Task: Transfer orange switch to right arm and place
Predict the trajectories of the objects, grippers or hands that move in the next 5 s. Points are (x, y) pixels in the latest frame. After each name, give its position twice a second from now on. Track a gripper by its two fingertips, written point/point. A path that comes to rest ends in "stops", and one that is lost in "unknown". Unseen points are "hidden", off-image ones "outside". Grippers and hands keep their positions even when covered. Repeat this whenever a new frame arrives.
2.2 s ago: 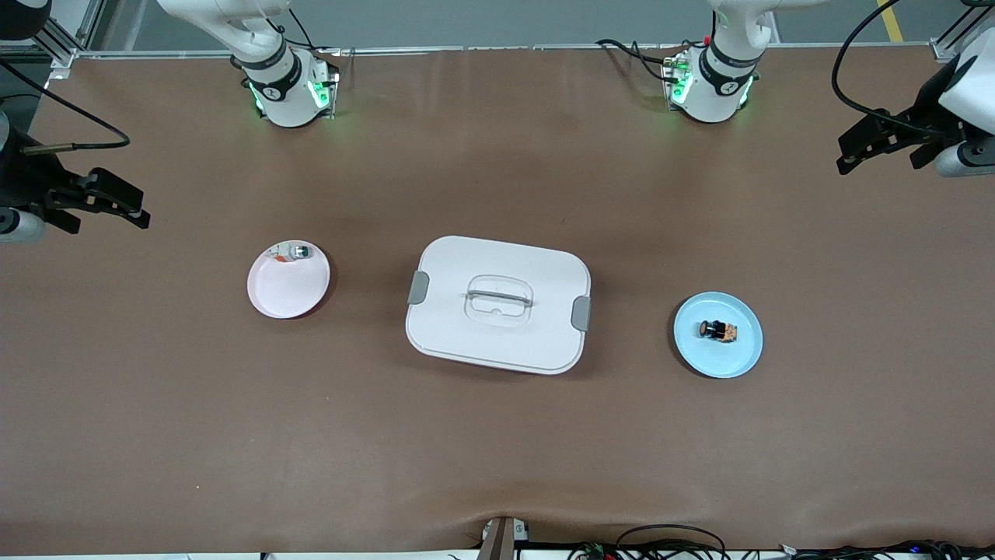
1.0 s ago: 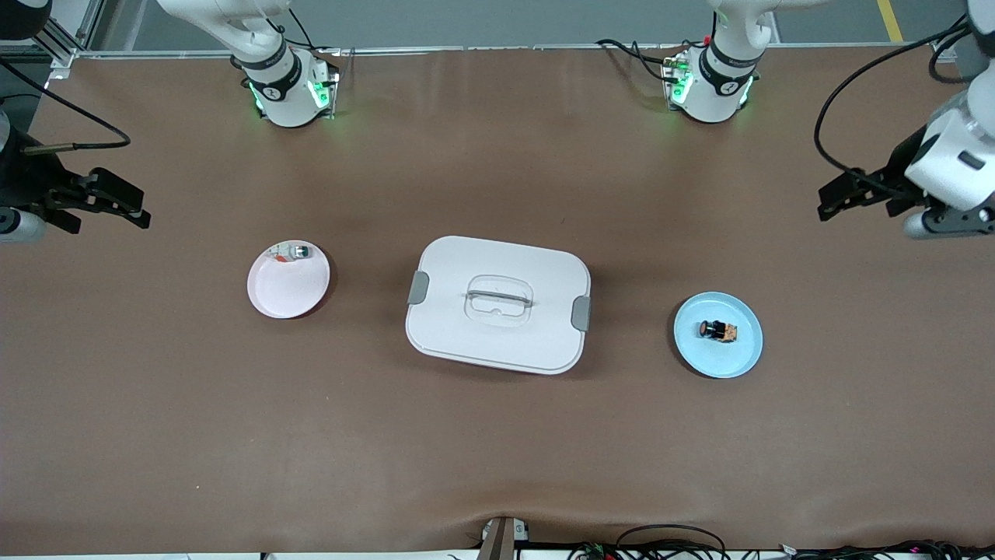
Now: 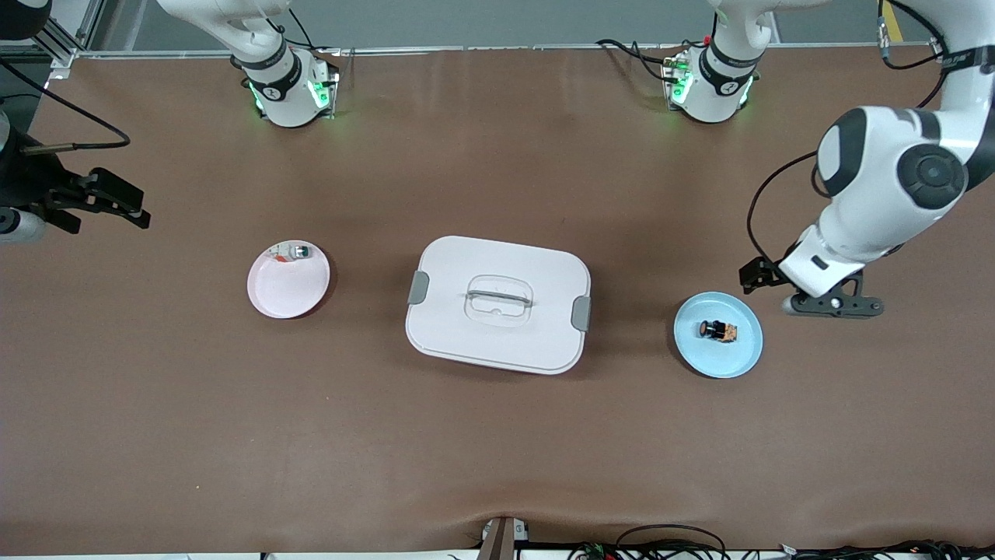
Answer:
orange and black switch: (718, 331) (718, 331) (718, 331) (718, 331) (718, 331) (721, 331) (727, 330) (726, 324) (707, 312) (653, 300) (570, 285)
robot's left gripper: (748, 290)/(799, 292) (727, 312)/(774, 317) (710, 326)/(754, 331) (706, 330)/(747, 336) (703, 329)/(744, 335) (701, 328)/(734, 334) (710, 333)/(742, 340) (715, 328)/(750, 334) (695, 315)/(731, 313) (640, 305)/(672, 295) (550, 294)/(577, 274)
robot's right gripper: (81, 227)/(146, 222) (81, 226)/(146, 222) (81, 226)/(146, 221) (81, 226)/(146, 221) (81, 226)/(146, 221) (81, 226)/(146, 221) (82, 226)/(146, 221) (81, 226)/(145, 221) (85, 229)/(148, 225) (105, 249)/(164, 246) (110, 258)/(164, 257)

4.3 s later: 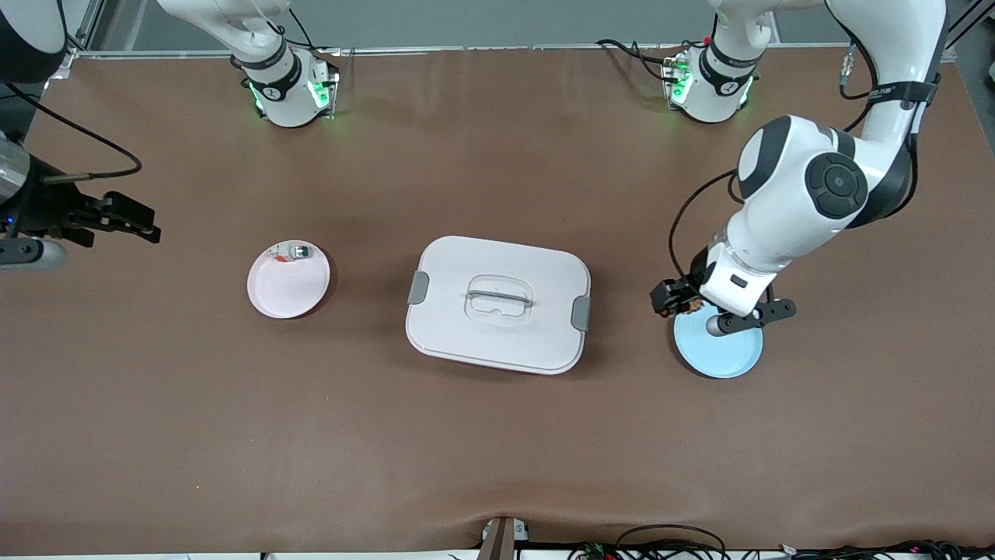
orange and black switch: (679, 305) (596, 290) (513, 274) (470, 255) (463, 255) (463, 255) (462, 251) stops
robot's left gripper: (658, 308)/(691, 300) (578, 297)/(607, 281) (493, 283)/(516, 256) (450, 259)/(464, 226) (448, 263)/(456, 227) (448, 263)/(456, 228) (447, 259)/(455, 223) (448, 256)/(457, 220) (449, 255)/(458, 220) (449, 255)/(458, 220) (451, 265)/(464, 219)
robot's right gripper: (94, 240)/(156, 236) (104, 257)/(161, 256) (166, 268)/(208, 266) (288, 261)/(316, 259) (370, 245)/(394, 240) (408, 244)/(425, 238) (430, 243)/(448, 236) (450, 246)/(469, 239) (459, 248)/(469, 245) stops

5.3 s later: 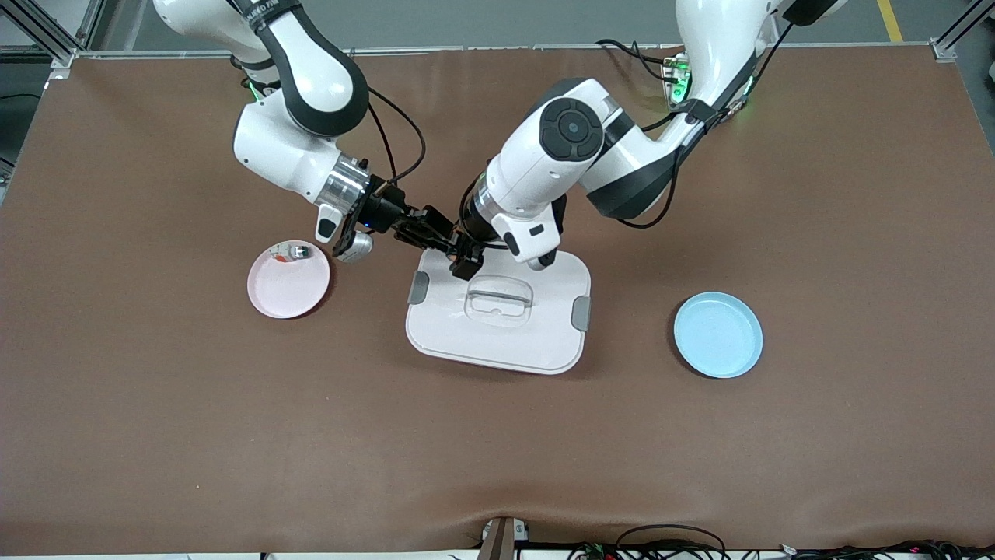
orange and black switch: (457, 249) (430, 256) (384, 258) (320, 265) (275, 288) (272, 281) (280, 277) (283, 282) stops
robot's left gripper: (454, 268)/(467, 222) (509, 285)/(532, 240) (603, 285)/(642, 249) (709, 279)/(764, 255) (795, 269)/(859, 255) (823, 244)/(892, 234) (824, 231)/(895, 222) (824, 206)/(893, 197) (835, 202)/(904, 195) (832, 201)/(900, 194) (841, 192)/(909, 187)
robot's right gripper: (458, 252)/(468, 249) (442, 260)/(455, 254) (378, 261)/(393, 249) (313, 270)/(322, 253) (285, 291)/(289, 274) (279, 289)/(282, 273) (286, 285)/(289, 270) (291, 285)/(293, 270) (292, 291)/(294, 276) (289, 299)/(296, 273) (279, 297)/(290, 259)

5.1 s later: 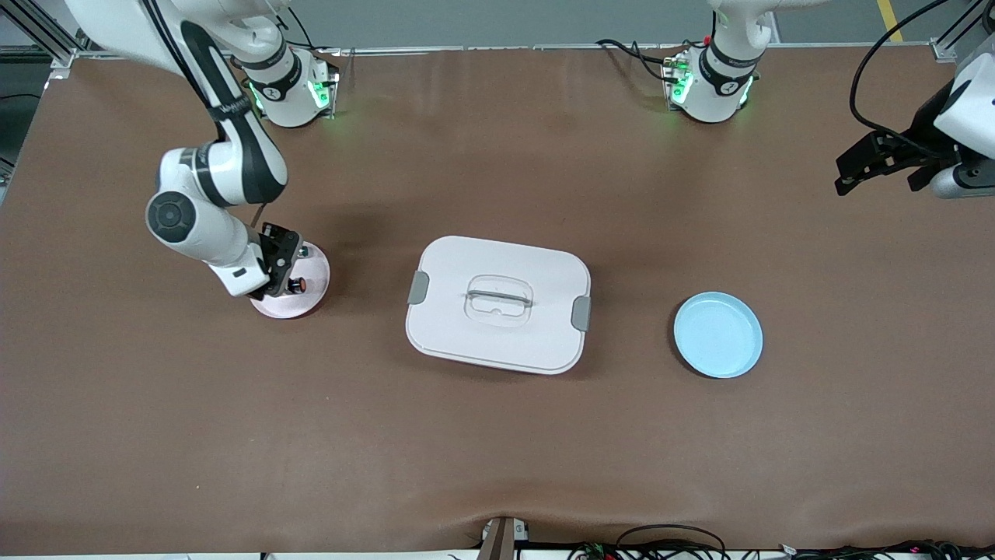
robot's right gripper: (271, 288)/(286, 250) (221, 252)/(256, 221) (169, 234)/(219, 217) (93, 226)/(153, 216) (43, 223)/(108, 216) (39, 225)/(105, 219) (41, 218)/(107, 212) (47, 202)/(113, 193) (59, 197)/(125, 189) (69, 204)/(136, 196) (84, 205)/(148, 198)

